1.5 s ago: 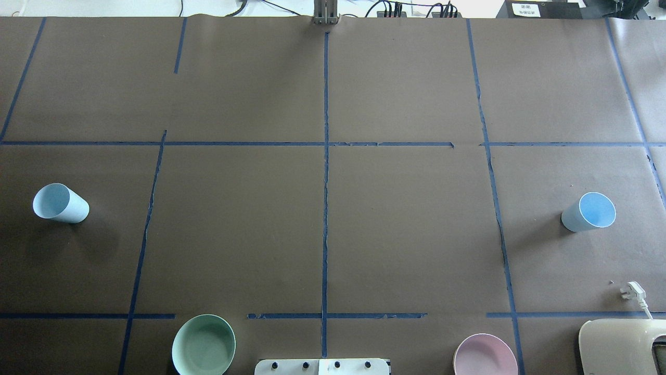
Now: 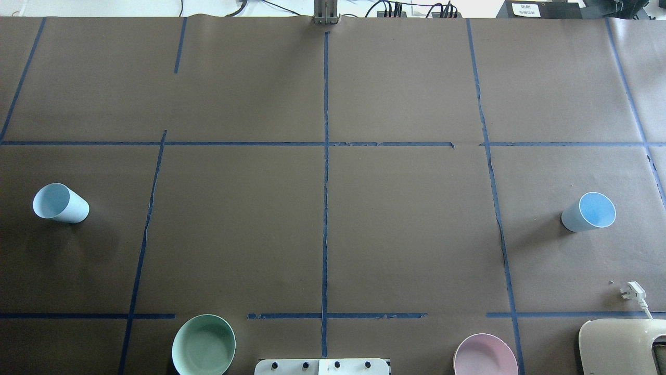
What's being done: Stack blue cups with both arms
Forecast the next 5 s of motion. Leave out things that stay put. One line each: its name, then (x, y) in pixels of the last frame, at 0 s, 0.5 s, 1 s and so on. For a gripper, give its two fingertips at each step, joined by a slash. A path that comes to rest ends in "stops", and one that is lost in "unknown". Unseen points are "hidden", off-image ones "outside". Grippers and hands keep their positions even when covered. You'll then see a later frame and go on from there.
pale blue cup: (60, 203) (61, 203) (61, 203) (74, 197) (100, 184) (207, 165) (291, 169) (333, 179) stops
left gripper: outside outside outside (71, 202)/(57, 205) (91, 188)/(84, 189) (197, 166)/(191, 168) (280, 172)/(276, 174) (323, 181)/(311, 186) (278, 178)/(250, 180) (183, 170)/(136, 163) outside

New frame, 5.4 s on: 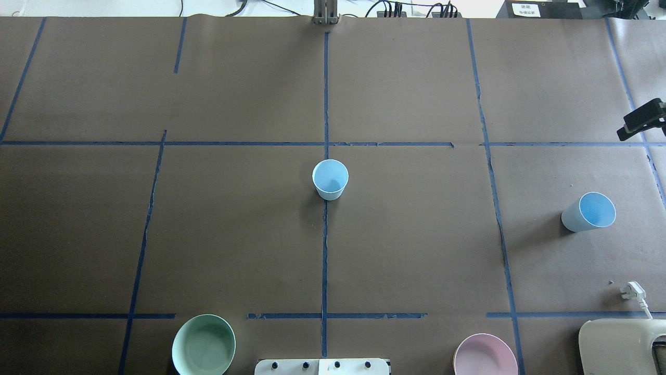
blue cup: (589, 211) (589, 211) (588, 211) (586, 210) (584, 209) (557, 187) (458, 151) (400, 157) (347, 168) (329, 173) (330, 174)
right gripper: (619, 135)/(662, 133) (589, 169)/(631, 169) (588, 183)/(620, 183) (590, 194)/(611, 195) (593, 205)/(602, 206) (566, 188)/(573, 189) (469, 155)/(474, 157) (411, 162)/(416, 164) (358, 174)/(364, 177) (360, 165)/(375, 168) (391, 145)/(419, 148)

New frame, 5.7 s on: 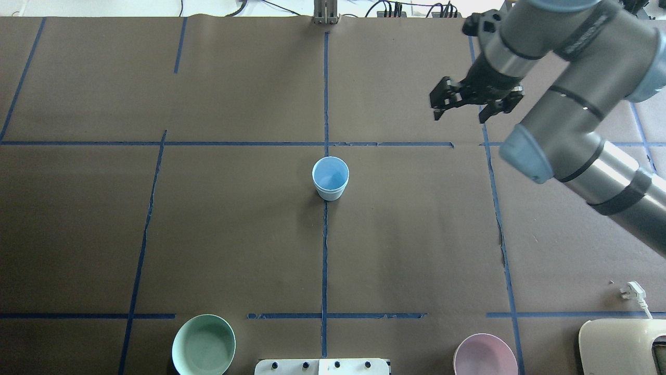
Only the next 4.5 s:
right gripper: (435, 117)/(482, 120) (602, 123)/(644, 118) outside outside outside outside outside outside outside outside

